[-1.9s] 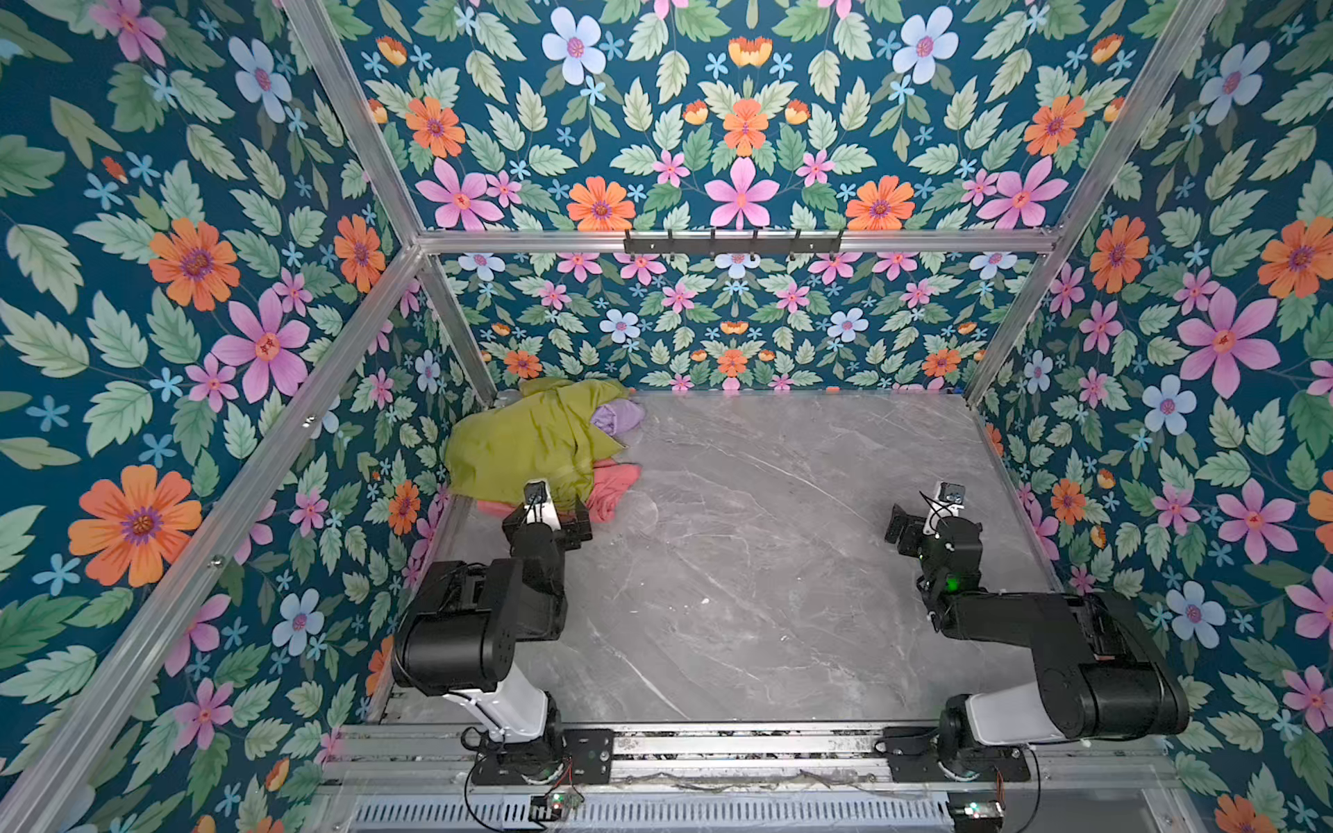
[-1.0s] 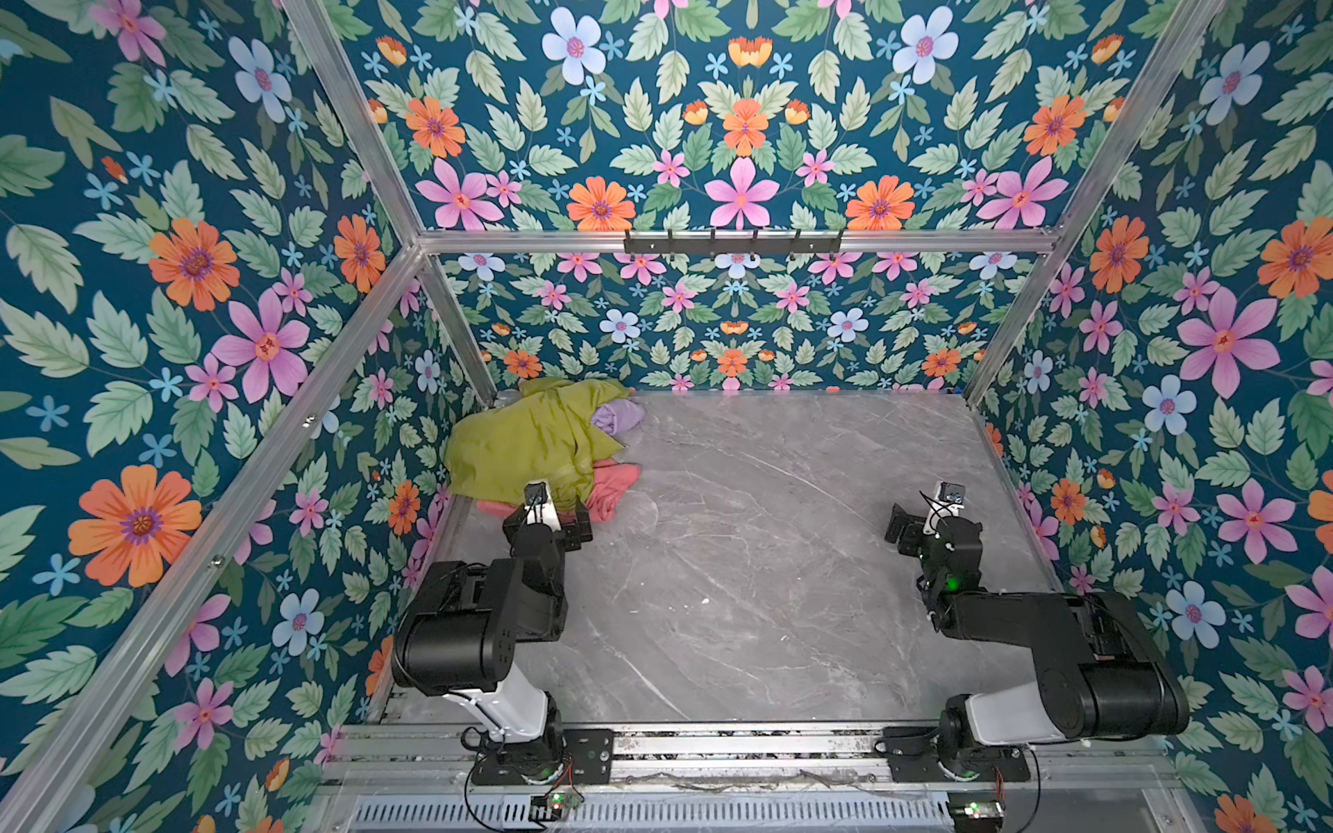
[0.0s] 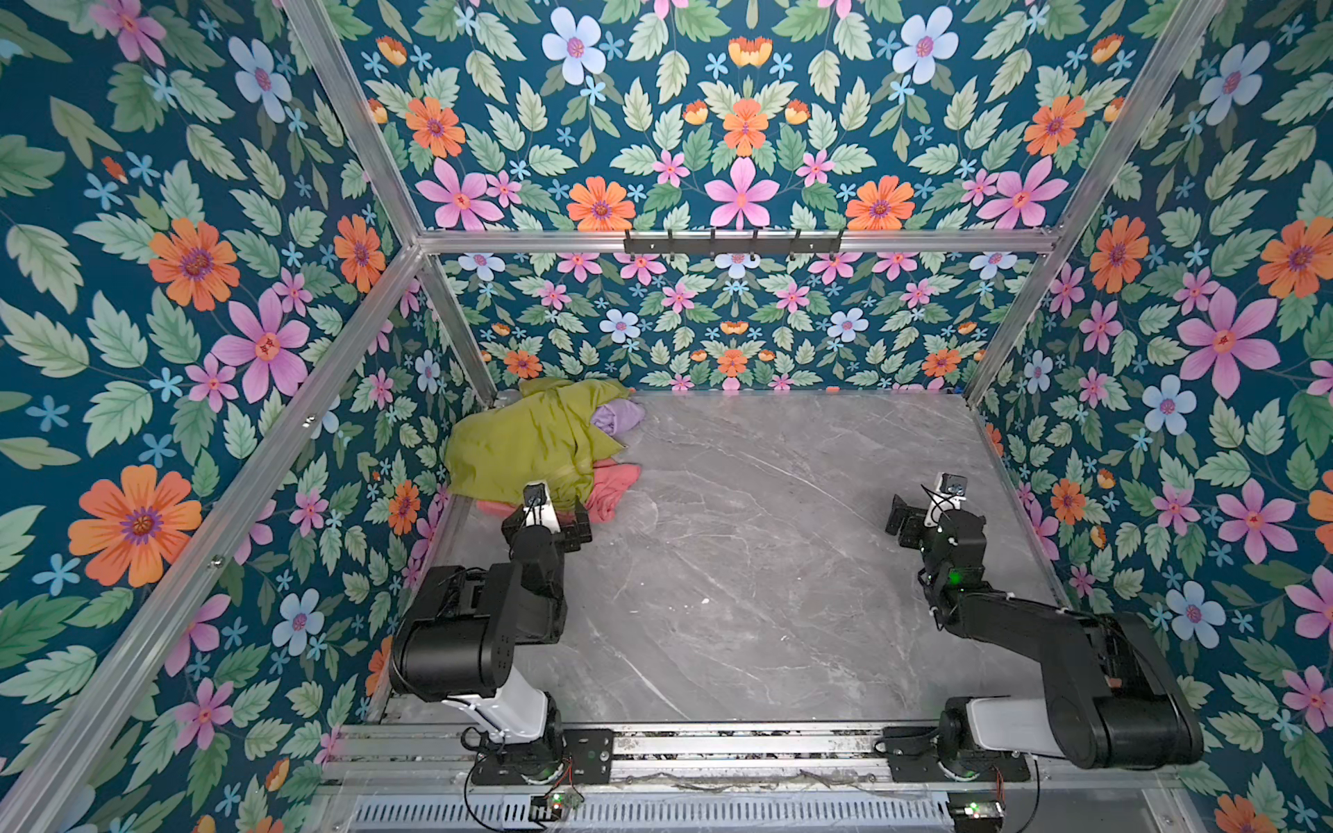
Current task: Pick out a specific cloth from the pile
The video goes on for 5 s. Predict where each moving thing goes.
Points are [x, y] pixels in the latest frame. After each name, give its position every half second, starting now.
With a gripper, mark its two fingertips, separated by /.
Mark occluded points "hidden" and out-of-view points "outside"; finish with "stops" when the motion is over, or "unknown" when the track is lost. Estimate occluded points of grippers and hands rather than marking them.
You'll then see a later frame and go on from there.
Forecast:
robot's left gripper: [521, 507]/[573, 500] [500, 493]/[553, 480] [528, 473]/[580, 466] [587, 480]/[633, 486] [603, 493]/[632, 497] [604, 501]/[621, 503] [605, 502]/[612, 503] [607, 502]/[608, 503] [606, 489]/[607, 489] [605, 471]/[606, 471] [592, 439]/[593, 439]
robot's right gripper: [895, 499]/[947, 508] [903, 494]/[957, 506] [879, 488]/[932, 498] [817, 504]/[864, 511] [752, 515]/[798, 508] [751, 518]/[797, 510] [754, 521]/[801, 513] [752, 521]/[799, 513] [715, 532]/[758, 512] [678, 538]/[716, 508] [670, 536]/[707, 505]

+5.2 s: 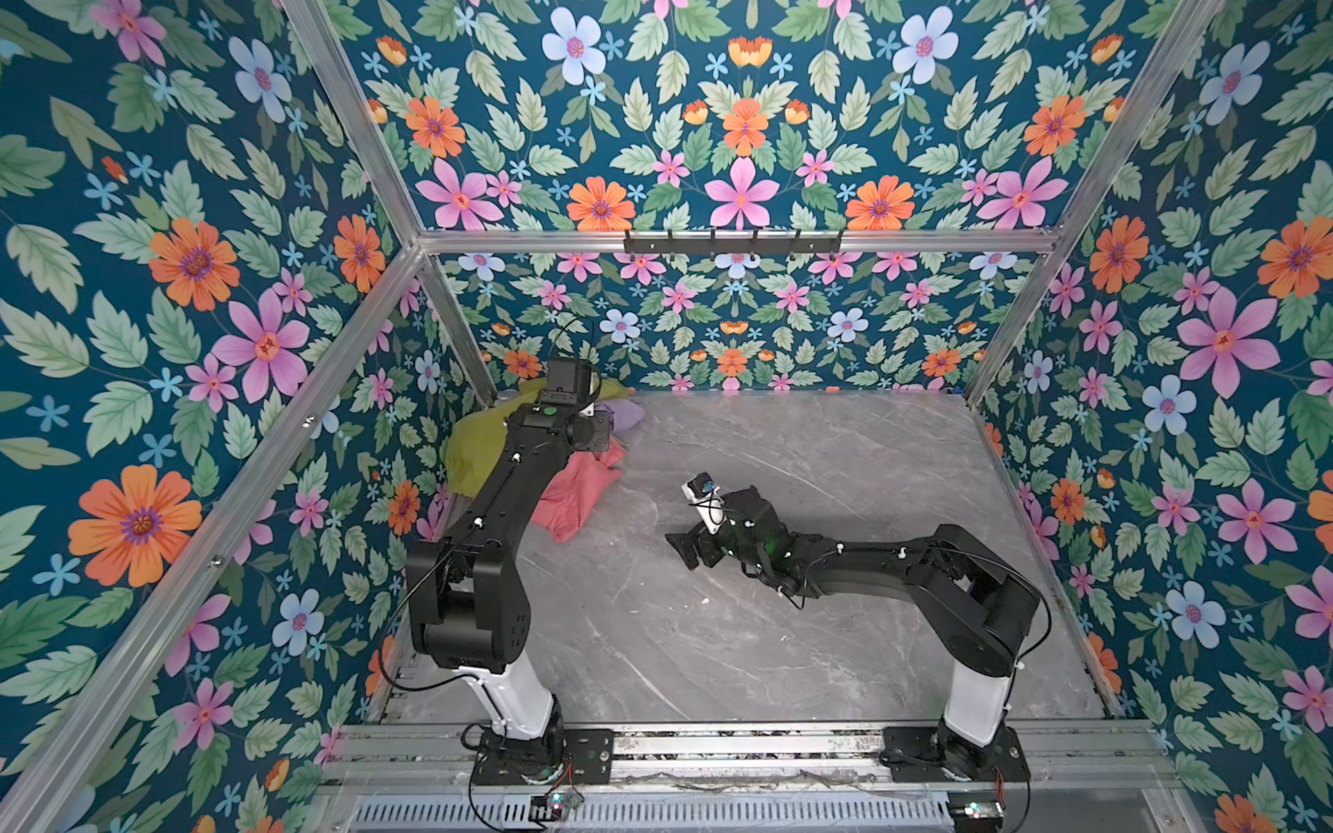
robot's left gripper: [589, 431]/[590, 432] [590, 418]/[591, 418] [593, 426]/[594, 426] [596, 428]/[597, 428] [595, 427]/[596, 427] [594, 430]/[595, 430] [592, 429]/[593, 429] [588, 422]/[589, 422] [583, 418]/[584, 418] [575, 416]/[576, 416] [569, 407]/[570, 407]
robot's right gripper: [668, 536]/[704, 505] [656, 532]/[690, 499] [620, 509]/[648, 482] [604, 492]/[631, 475] [599, 489]/[618, 479] [601, 491]/[604, 489] [602, 488]/[603, 488] [600, 483]/[601, 483] [597, 483]/[598, 482] [596, 478]/[598, 478] [590, 472]/[591, 471]

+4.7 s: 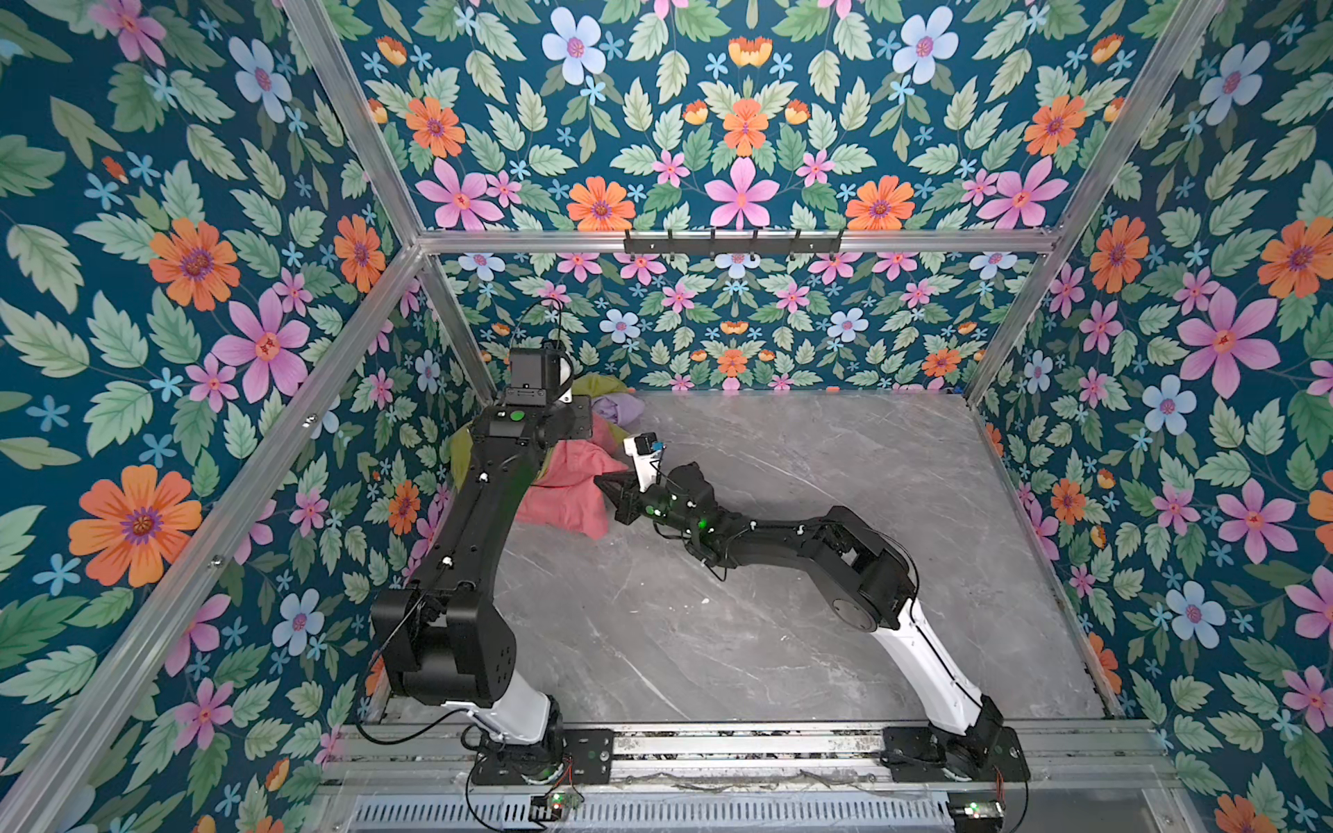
pink cloth: [569, 479] [565, 474] [564, 470] [568, 467] [568, 462] [567, 459] [568, 456] [575, 459] [583, 459] stops
robot's left gripper: [574, 413]/[575, 413] [566, 401]/[567, 401] [560, 395]/[561, 395] [557, 392]/[558, 391] [551, 374]/[552, 373] [536, 359]/[537, 359] [531, 340]/[532, 340] stops
robot's right gripper: [595, 478]/[596, 477] [588, 469]/[589, 468] [585, 469]/[586, 468] [590, 459]/[591, 458] [578, 451]/[579, 450] [576, 443]/[578, 442] [576, 433]/[577, 431] [579, 422]/[581, 421] [584, 418]/[585, 416] [589, 415]/[590, 414] [596, 406]/[597, 405]

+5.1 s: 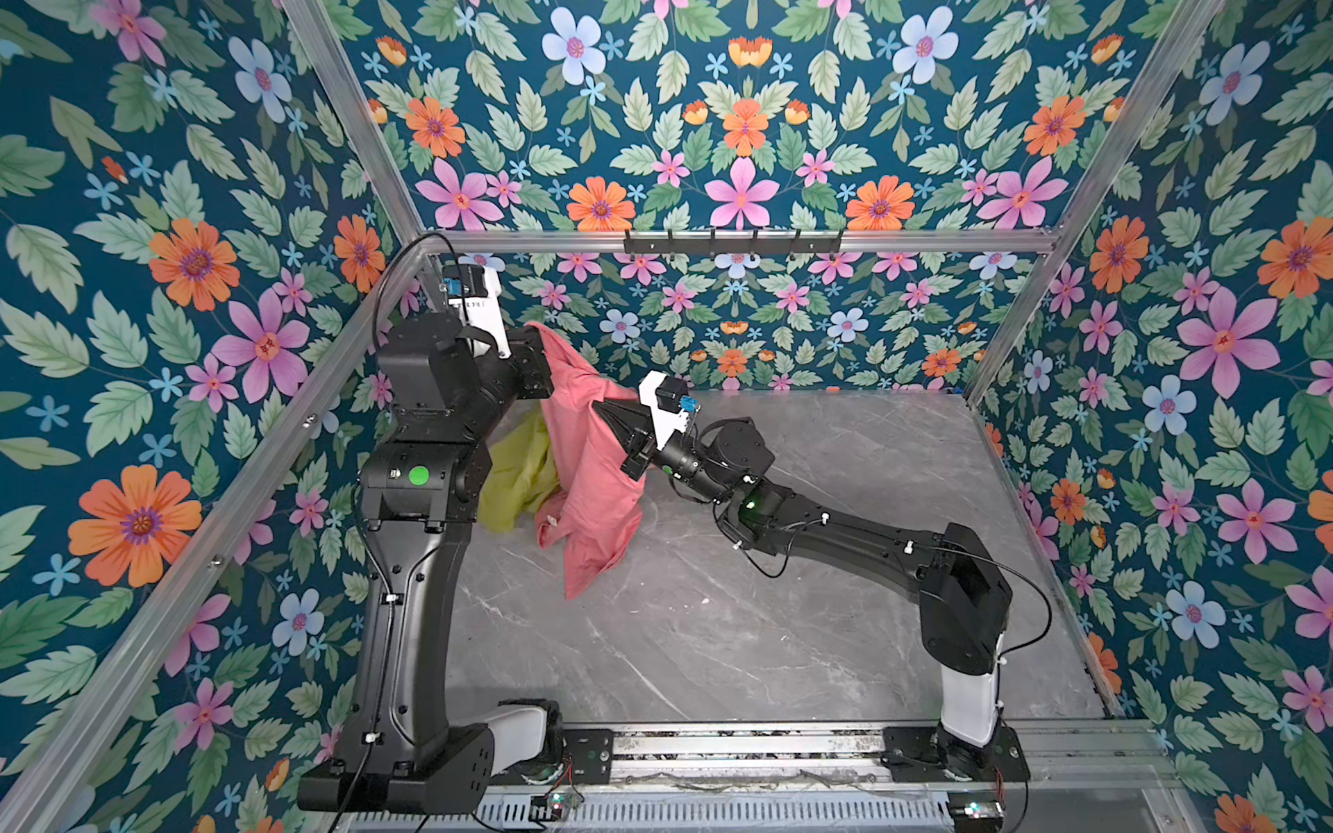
pink cloth: [594, 456] [597, 445] [599, 435] [605, 419] [613, 402] [625, 393] [656, 397] [704, 412] [752, 425] [791, 450] [811, 484]
olive green cloth: [531, 462] [531, 465] [531, 466] [531, 468] [531, 472] [533, 476] [551, 484] stops
robot's left gripper: [538, 329]/[539, 329] [535, 305]/[536, 305] [544, 296]/[545, 296] [542, 276]/[543, 276] [547, 253]/[549, 253] [554, 235]/[555, 235] [594, 237]/[596, 237] [675, 253]/[676, 253] [753, 263]/[754, 264] [816, 289]/[817, 289] [787, 383]/[788, 383]
robot's right gripper: [595, 402]/[597, 400] [595, 380]/[596, 378] [606, 365]/[608, 364] [618, 345]/[619, 343] [635, 330]/[637, 328] [659, 309]/[660, 307] [680, 292]/[682, 290] [743, 280]/[745, 278] [827, 285]/[829, 284] [882, 319]/[885, 318] [872, 392]/[874, 392]

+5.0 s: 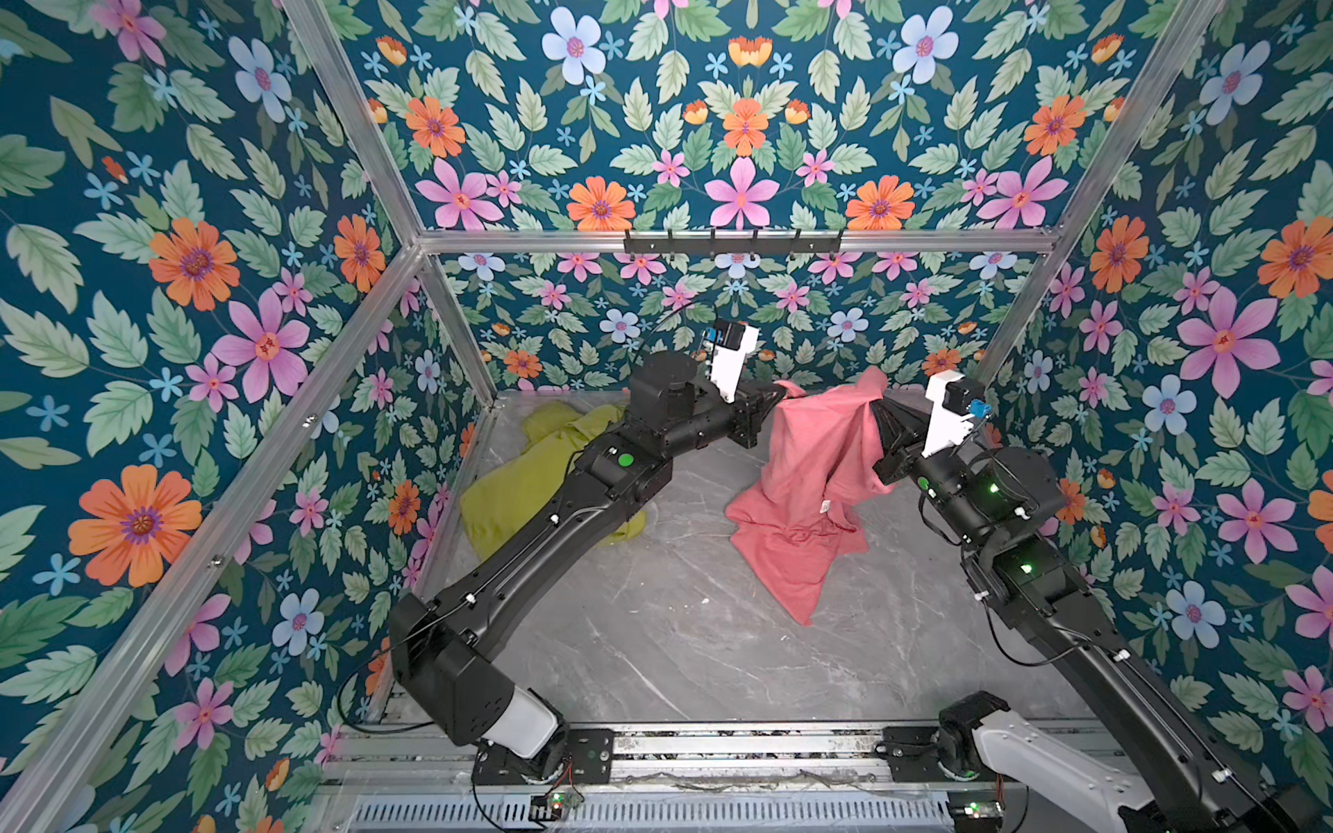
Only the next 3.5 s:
pink cloth: [810, 487] [792, 531] stops
robot's left gripper: [784, 388]/[785, 389] [763, 459]/[764, 460] [752, 490]/[753, 491] [748, 469]/[748, 469] [712, 461]/[749, 467] [631, 448]/[683, 455] [509, 550]/[562, 537] [513, 527]/[560, 516]
robot's right gripper: [872, 399]/[874, 398] [841, 490]/[843, 490] [839, 509]/[841, 509] [849, 489]/[851, 489] [852, 480]/[866, 485] [888, 487]/[934, 494] [904, 523]/[955, 529] [911, 510]/[965, 516]

